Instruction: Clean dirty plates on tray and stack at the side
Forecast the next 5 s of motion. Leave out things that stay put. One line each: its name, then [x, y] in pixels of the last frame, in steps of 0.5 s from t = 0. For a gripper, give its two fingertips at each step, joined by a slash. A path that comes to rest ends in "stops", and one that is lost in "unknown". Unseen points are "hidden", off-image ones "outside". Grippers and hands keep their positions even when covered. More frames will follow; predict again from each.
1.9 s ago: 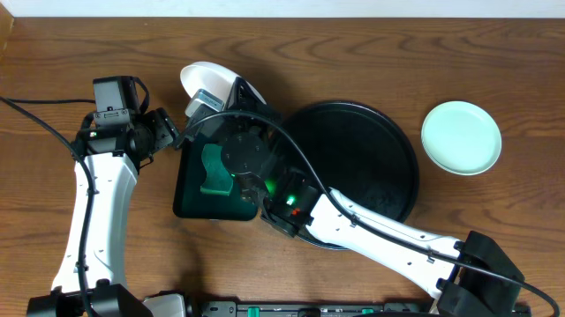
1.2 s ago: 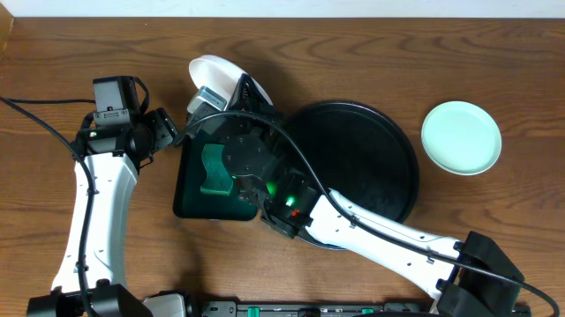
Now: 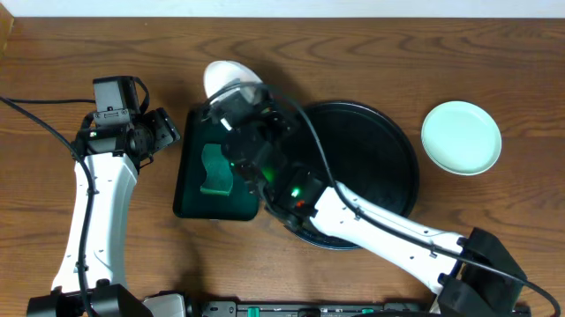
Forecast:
white plate: [237, 92] [266, 101] [314, 103] [391, 109] [449, 124] [463, 132] stops
robot's right gripper: [267, 89]/[267, 89] [297, 94]/[297, 94] [359, 100]/[359, 100] [439, 118]/[439, 118] [493, 147]/[493, 147] [495, 154]/[498, 158] [479, 149]/[498, 166] [426, 132]/[462, 147] [409, 132]/[446, 143] stops

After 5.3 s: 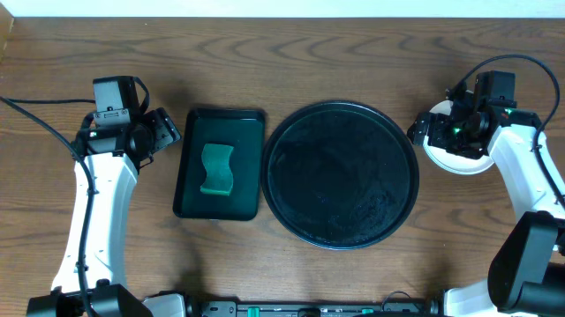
robot's right gripper: [409, 132]/[446, 143] [422, 116]/[463, 125] [446, 109]/[497, 113] [461, 156]/[526, 151] [447, 197]/[517, 180] [427, 184]/[490, 164] [415, 185]/[475, 166] [403, 182]/[457, 165] [402, 185]/[450, 176] [415, 180]/[463, 180] [416, 180]/[464, 180]

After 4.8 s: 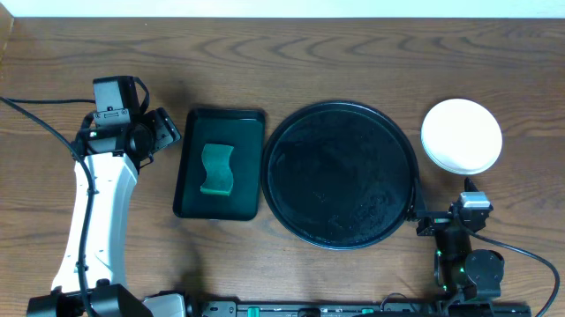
robot's left gripper: [135, 142]/[167, 126] [135, 142]/[167, 126] [135, 142]/[167, 126] [135, 142]/[167, 126] [135, 142]/[167, 126] [135, 142]/[166, 126] [133, 140]/[164, 124] [101, 130]/[139, 111] [74, 168]/[118, 147] [70, 197]/[116, 179] [66, 233]/[115, 221]

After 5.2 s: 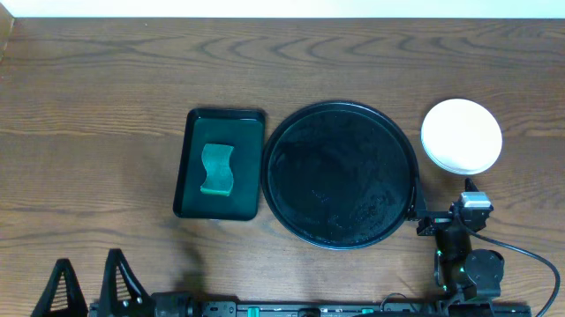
robot's left gripper: [64, 247]/[114, 237] [73, 239]/[121, 231] [63, 201]/[111, 197] [76, 182]/[120, 183] [89, 182]/[131, 184] [106, 178]/[145, 178] [138, 174]/[170, 167] [153, 185]/[184, 176] [165, 179]/[201, 180] stops

